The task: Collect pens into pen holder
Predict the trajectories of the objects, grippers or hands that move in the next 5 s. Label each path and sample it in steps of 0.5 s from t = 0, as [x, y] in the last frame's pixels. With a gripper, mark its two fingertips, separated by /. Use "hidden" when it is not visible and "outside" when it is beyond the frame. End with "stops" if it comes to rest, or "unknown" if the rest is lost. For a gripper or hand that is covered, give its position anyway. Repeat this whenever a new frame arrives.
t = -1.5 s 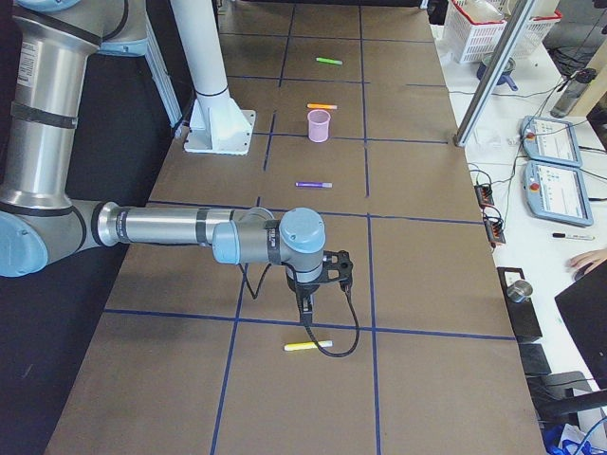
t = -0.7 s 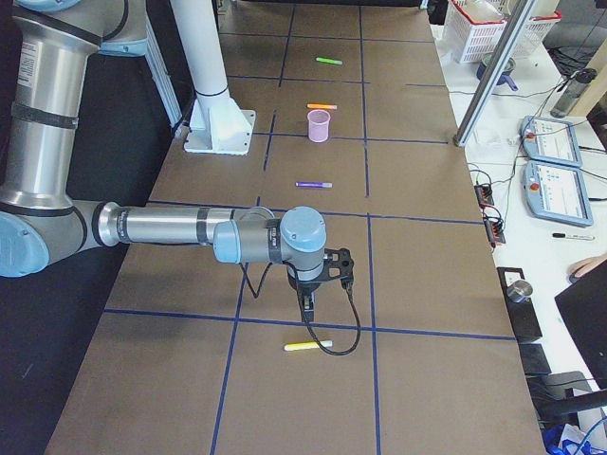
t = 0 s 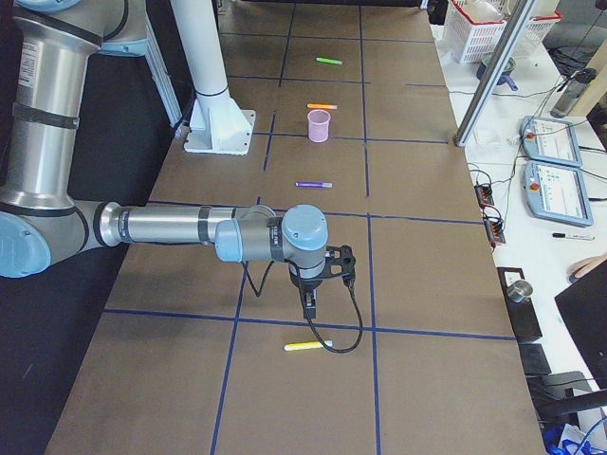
green pen: [329, 61] [329, 61] [329, 61] [329, 61] [329, 61] [329, 61] [329, 61] [329, 61] [335, 55] [343, 49] [354, 43]
robot's left gripper: outside/[344, 4] [347, 23]/[342, 31] [340, 43]/[336, 52] [335, 53]/[331, 62] [335, 57]/[332, 64] [334, 58]/[331, 65] [334, 59]/[332, 65] [333, 62]/[332, 64] [335, 60]/[335, 61] [349, 48]/[348, 50] [360, 40]/[359, 42]

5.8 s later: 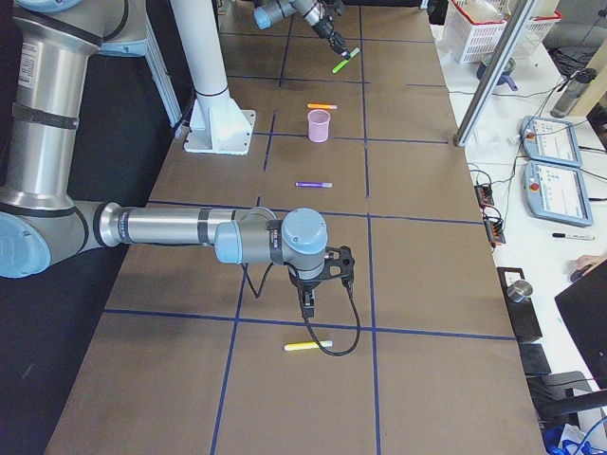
green pen: [346, 61] [335, 79] [327, 93] [325, 101] [323, 108] [322, 114] [320, 120] stops
robot's left gripper: [350, 59]/[349, 61] [336, 76]/[335, 78] [329, 92]/[329, 94] [326, 102]/[326, 104] [326, 105]/[326, 107] [324, 97]/[323, 106] [325, 88]/[322, 99] [325, 70]/[321, 82] [333, 44]/[325, 56] stops
robot's right gripper: [306, 277]/[308, 309] [306, 277]/[308, 310] [306, 277]/[307, 310] [305, 280]/[306, 313] [305, 280]/[306, 313] [305, 280]/[306, 313] [306, 279]/[308, 311] [306, 279]/[308, 312] [312, 291]/[313, 323] [322, 309]/[324, 339] [320, 326]/[325, 355]

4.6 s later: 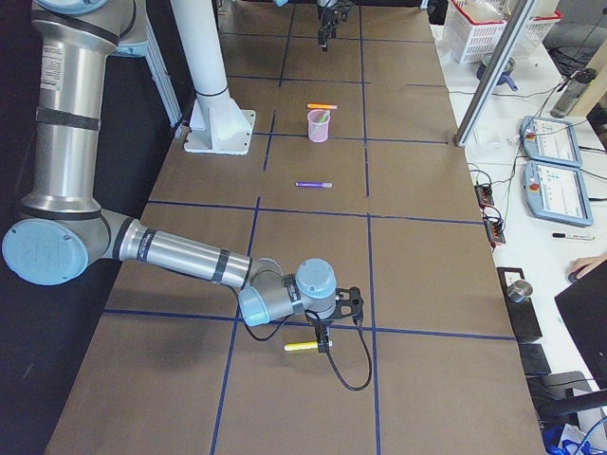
yellow pen: [308, 346] [308, 346] [308, 346] [308, 346] [308, 344] [317, 332] [332, 294] [352, 238] [358, 184] [353, 131] [341, 115]
robot's left gripper: [334, 40]/[325, 53] [334, 40]/[325, 53] [334, 41]/[325, 53] [333, 41]/[325, 53] [333, 41]/[325, 53] [334, 41]/[325, 53] [334, 40]/[326, 52] [334, 31]/[330, 43] [337, 26]/[333, 38] [337, 28]/[333, 40] [338, 33]/[335, 44]
robot's right gripper: [322, 313]/[324, 343] [319, 327]/[324, 356] [317, 331]/[322, 354] [315, 332]/[319, 351] [314, 335]/[318, 349] [317, 335]/[319, 340] [343, 297]/[345, 302] [365, 236]/[366, 241] [371, 174]/[372, 179] [362, 125]/[363, 129] [345, 107]/[346, 110]

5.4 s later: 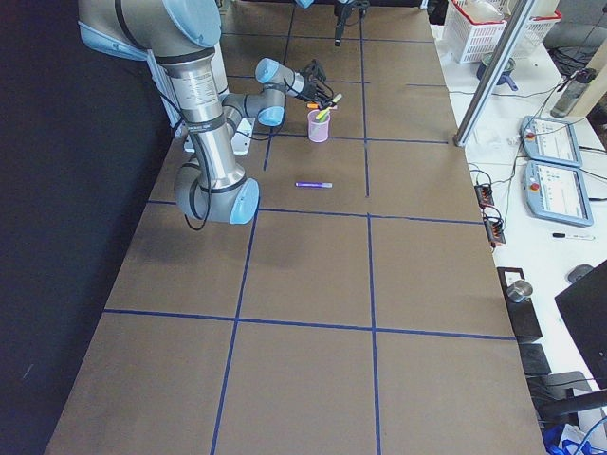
yellow pen: [329, 107] [326, 113] [322, 120] [321, 122] [321, 122] hidden hidden hidden hidden hidden hidden
robot's left gripper: [341, 36]/[337, 47] [341, 37]/[338, 48] [341, 37]/[338, 48] [341, 37]/[338, 48] [340, 39]/[336, 50] [332, 59]/[330, 70] [330, 80]/[329, 92] [331, 95]/[331, 104] [330, 98]/[329, 107] [328, 102]/[328, 110] [328, 105]/[328, 110]
robot's right gripper: [333, 103]/[335, 106] [329, 104]/[331, 107] [330, 104]/[331, 108] [327, 95]/[332, 110] [333, 99]/[339, 114] [348, 115]/[353, 132] [358, 135]/[363, 153] [357, 156]/[364, 176] stops

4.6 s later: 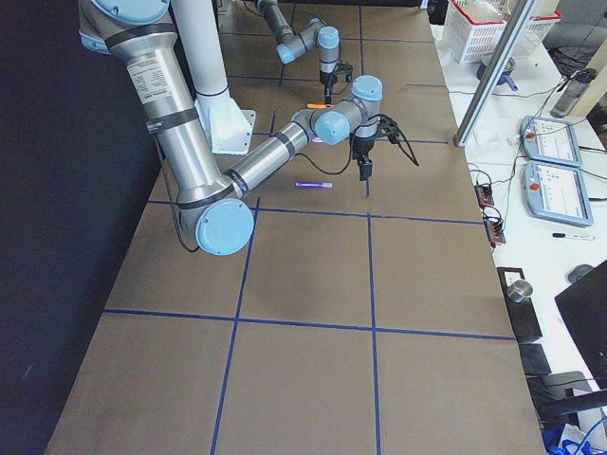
orange pen: [322, 106] [322, 106] [322, 105] [324, 103] [328, 98] [340, 90] hidden hidden hidden hidden hidden
robot's left gripper: [328, 102]/[328, 110] [328, 105]/[328, 110] [328, 106]/[328, 110] [328, 106]/[328, 109] [337, 99]/[336, 101] [348, 89]/[347, 92] [343, 100]/[341, 102] [338, 106]/[337, 109] [335, 110]/[333, 113] [334, 112]/[332, 114] [335, 108]/[329, 117]

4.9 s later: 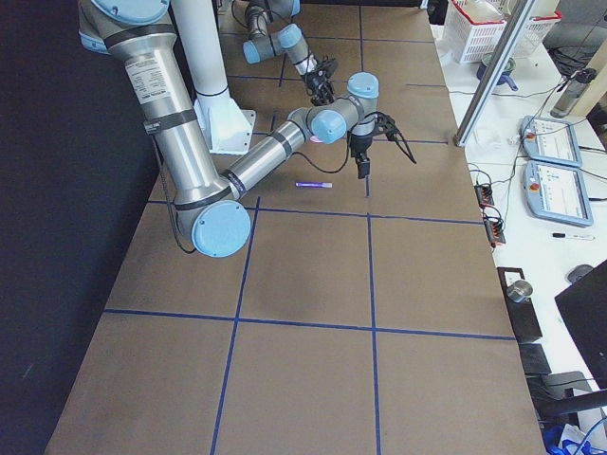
robot's left gripper: [334, 109]/[330, 116] [335, 104]/[327, 116] [338, 100]/[330, 112] [348, 80]/[343, 91] [347, 57]/[344, 66] [348, 51]/[345, 59] stops
robot's right gripper: [354, 158]/[361, 178] [354, 158]/[361, 178] [354, 158]/[361, 178] [354, 158]/[360, 178] [350, 159]/[352, 179] [334, 166]/[334, 183] [322, 176]/[322, 192] [316, 176]/[316, 188] [319, 178]/[319, 188] [320, 182]/[320, 190] [319, 184]/[319, 189]

